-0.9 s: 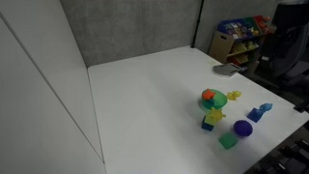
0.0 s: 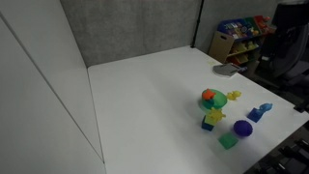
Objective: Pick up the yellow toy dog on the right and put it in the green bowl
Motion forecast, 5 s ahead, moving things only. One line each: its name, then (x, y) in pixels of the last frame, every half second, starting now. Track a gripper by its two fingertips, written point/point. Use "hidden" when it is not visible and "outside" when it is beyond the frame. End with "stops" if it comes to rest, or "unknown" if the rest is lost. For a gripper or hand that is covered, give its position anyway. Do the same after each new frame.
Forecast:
gripper: (282, 59)/(266, 67) (279, 59)/(263, 67) (256, 58)/(241, 65) (244, 65)/(228, 68) (243, 71)/(227, 71) (242, 80)/(227, 80) (242, 81)/(226, 81) (241, 87)/(227, 86) (241, 91)/(227, 90) (240, 94)/(227, 93) (239, 95)/(229, 95)

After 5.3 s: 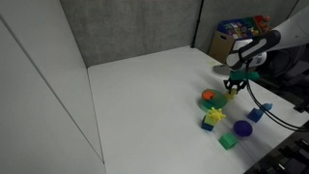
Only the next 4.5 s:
yellow toy dog: (231, 94) (227, 88) (227, 84) (226, 86) (220, 93) (218, 101) stops
gripper: (237, 94)/(230, 94) (232, 87)/(226, 87) (235, 82)/(229, 82) (233, 86)/(227, 86) (226, 91)/(220, 92) (233, 86)/(219, 88) (249, 77)/(232, 80) (266, 71)/(249, 75) (303, 54)/(286, 59) outside/(302, 50)

